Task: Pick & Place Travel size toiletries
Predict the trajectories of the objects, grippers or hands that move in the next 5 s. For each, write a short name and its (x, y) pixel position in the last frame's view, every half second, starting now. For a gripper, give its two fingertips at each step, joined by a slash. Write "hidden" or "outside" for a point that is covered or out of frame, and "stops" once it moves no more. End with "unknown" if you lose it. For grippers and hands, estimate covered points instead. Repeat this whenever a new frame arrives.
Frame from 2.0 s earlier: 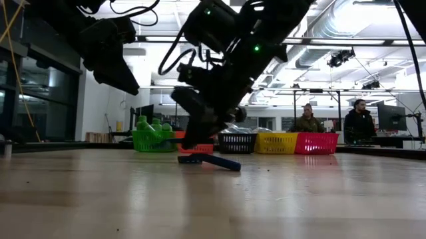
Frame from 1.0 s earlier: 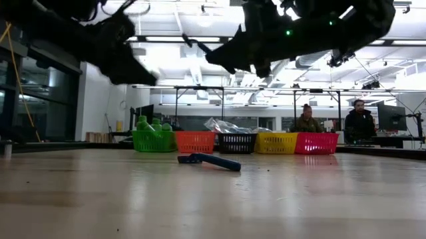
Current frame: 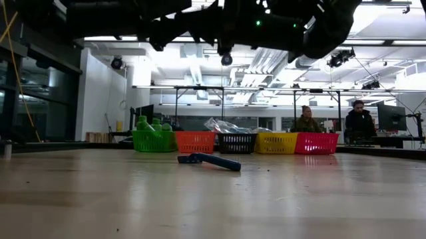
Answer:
blue disposable razor: (180, 18) (181, 17) (182, 36) (183, 55) (189, 84) (198, 112) hidden hidden hidden hidden hidden
robot's left gripper: (195, 20)/(190, 1) (195, 19)/outside (193, 16)/(192, 15) (194, 32)/(194, 31) (198, 70)/(199, 70) (201, 115)/(202, 115) (198, 126)/(203, 126) (183, 101)/(188, 101) (162, 72)/(165, 69) (148, 42)/(146, 36) (140, 31)/(136, 23)
robot's right gripper: (176, 16)/(176, 17) (174, 18)/(175, 20) (175, 28)/(176, 29) (183, 42)/(194, 52) (231, 40)/(243, 46) (237, 37)/(250, 44) (242, 47)/(254, 53) (236, 38)/(249, 55) (199, 74)/(219, 90) (183, 141)/(212, 143) (196, 157)/(222, 153)

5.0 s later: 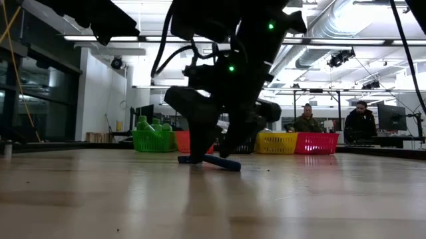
blue disposable razor: (209, 161) (213, 161) (222, 135) (221, 89) (203, 57) (199, 26) (200, 23) (200, 26) (196, 52) hidden hidden
robot's left gripper: (140, 31)/(136, 23) (139, 30)/(136, 22) (140, 32)/(137, 25) (141, 55)/(139, 51) (157, 46)/(156, 40) (188, 41)/(184, 24) (211, 38)/(211, 21) (211, 35)/(211, 33) (205, 63)/(206, 62) (192, 107)/(193, 107) (192, 125)/(196, 124)
robot's right gripper: (196, 157)/(222, 153) (199, 166)/(214, 164) (215, 146)/(216, 146) (215, 97)/(216, 97) (192, 48)/(192, 49) (191, 11)/(192, 12) (192, 6)/(192, 7) (192, 12)/(192, 14) (198, 11)/(206, 25) (219, 12)/(230, 23) (219, 14)/(230, 25)

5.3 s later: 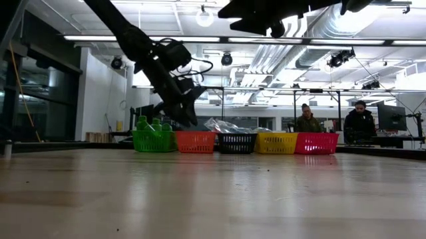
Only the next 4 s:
robot's left gripper: (190, 125)/(196, 124) (183, 94)/(188, 92) (145, 73)/(147, 68) (120, 58)/(119, 52) (116, 60)/(114, 54) (116, 64)/(115, 59) (115, 69)/(115, 64) (115, 72)/(114, 66) (115, 72)/(114, 67)
robot's right gripper: (219, 15)/(230, 26) (221, 24)/(232, 34) (258, 14)/(259, 34) (286, 14)/(280, 37) (304, 35)/(297, 55) (320, 61)/(314, 78) (336, 56)/(325, 73) stops

